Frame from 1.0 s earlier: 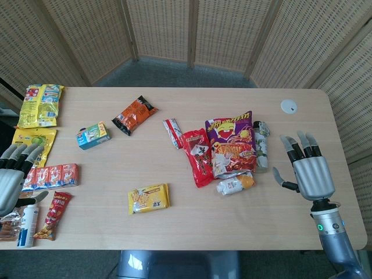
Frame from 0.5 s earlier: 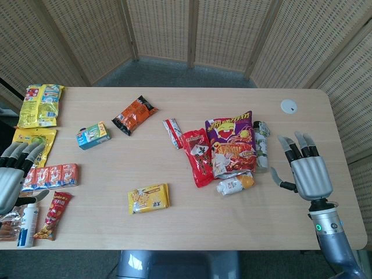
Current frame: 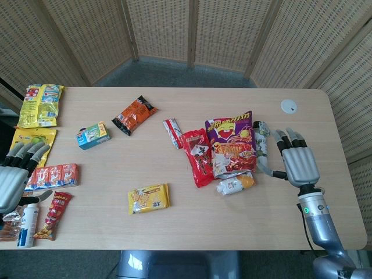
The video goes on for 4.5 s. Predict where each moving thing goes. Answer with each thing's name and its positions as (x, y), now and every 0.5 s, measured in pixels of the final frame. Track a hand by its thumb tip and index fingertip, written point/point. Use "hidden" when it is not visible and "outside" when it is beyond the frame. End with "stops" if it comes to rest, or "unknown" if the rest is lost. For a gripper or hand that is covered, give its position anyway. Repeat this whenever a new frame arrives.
purple chip bag: (231, 145) (231, 145) (231, 145) (230, 144) (228, 144) (230, 145) (230, 144) (218, 135) (198, 123) (189, 117)
left robot hand: (52, 191)/(49, 145) (51, 192)/(48, 146) (53, 193)/(53, 147) (49, 194)/(47, 148) (45, 195)/(43, 149) (45, 194)/(43, 149) (48, 192)/(45, 149) (48, 193)/(45, 150) (45, 195)/(41, 152) (42, 198)/(37, 154)
right robot hand: (257, 162)/(272, 131) (257, 158)/(276, 129) (243, 156)/(261, 134) (235, 154)/(255, 135) (232, 155)/(252, 135) (236, 155)/(248, 136) (236, 152)/(240, 135) (224, 144)/(227, 125) (208, 134)/(210, 111) (199, 129)/(202, 105)

